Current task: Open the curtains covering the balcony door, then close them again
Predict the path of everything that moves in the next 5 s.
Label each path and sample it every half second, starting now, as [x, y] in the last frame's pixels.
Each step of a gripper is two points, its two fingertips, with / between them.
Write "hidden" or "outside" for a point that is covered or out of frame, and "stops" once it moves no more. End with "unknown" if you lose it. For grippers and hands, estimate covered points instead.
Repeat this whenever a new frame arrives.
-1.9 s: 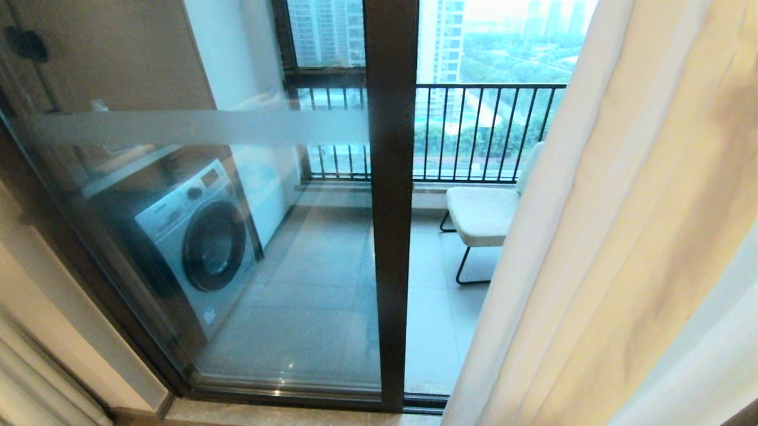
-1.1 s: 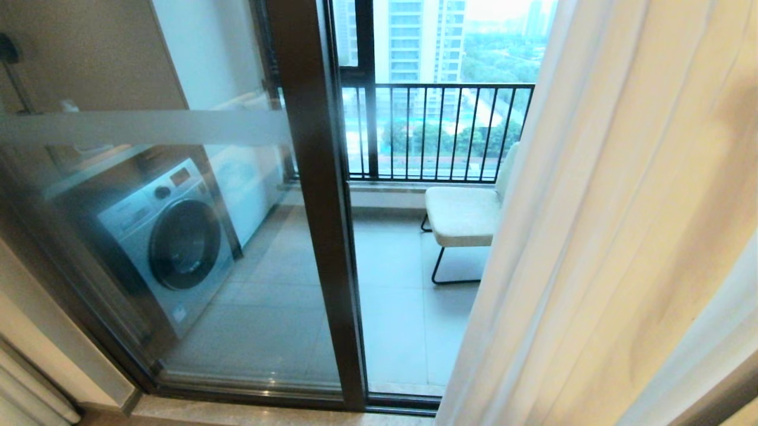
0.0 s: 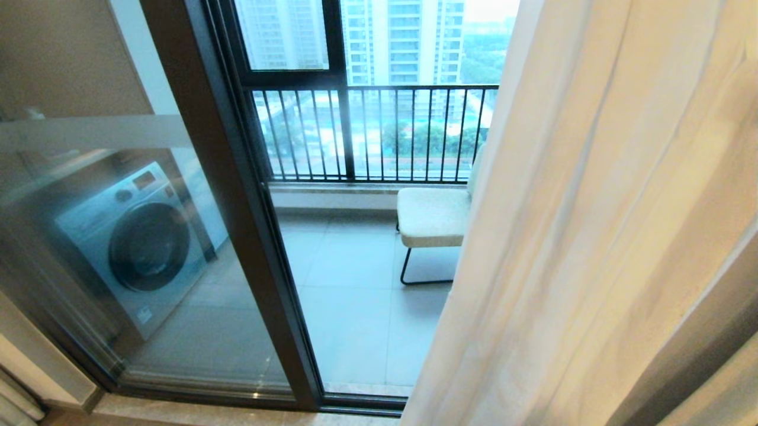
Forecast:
sheer white curtain: [597, 209] [588, 207] [590, 206] [604, 205] [615, 205] [609, 202] [603, 200] [593, 198] [592, 195] [615, 208] [629, 216]
black robot gripper: outside outside outside outside outside outside [720, 60]/[730, 56] [702, 23]/[712, 18] [703, 6]/[712, 3] outside outside

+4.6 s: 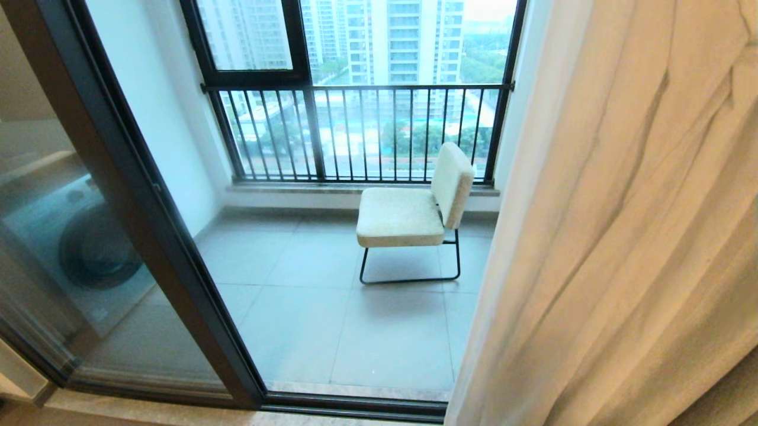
sheer white curtain: [622, 212] [631, 217] [641, 222] [655, 232] [667, 245] [669, 245] [671, 246] [670, 242] [661, 230] [656, 224] [654, 220]

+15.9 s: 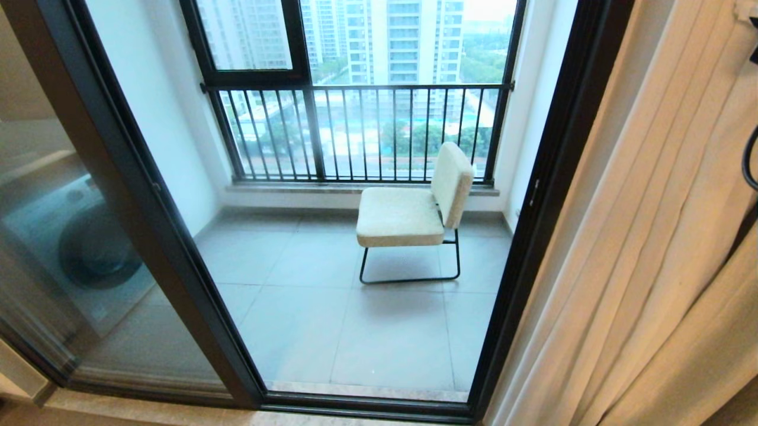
sheer white curtain: [651, 217] [649, 214] [648, 214] [649, 215] [652, 218] [655, 221] [659, 228] [671, 242] [681, 244] [681, 250] [678, 256]

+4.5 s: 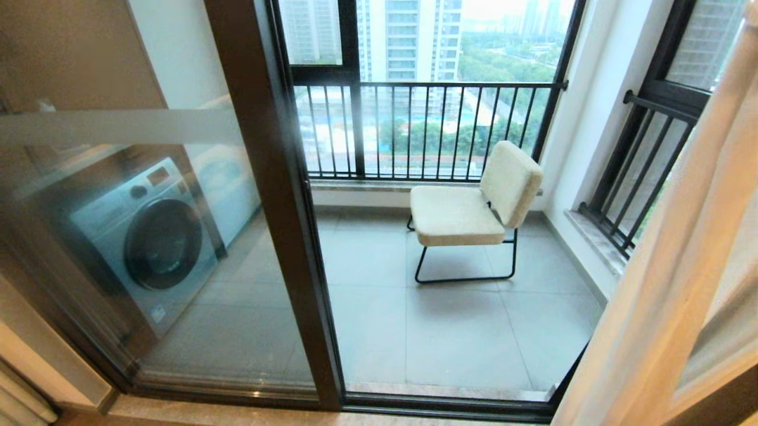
sheer white curtain: [681, 251] [678, 256] [673, 258] [673, 258] [671, 259] [667, 260] [663, 260] [659, 260] [655, 254] [644, 241] [635, 231]
black robot gripper: outside outside outside outside outside outside outside outside [724, 16]/[733, 11] [666, 3]/[676, 1] [623, 0]/[632, 0]

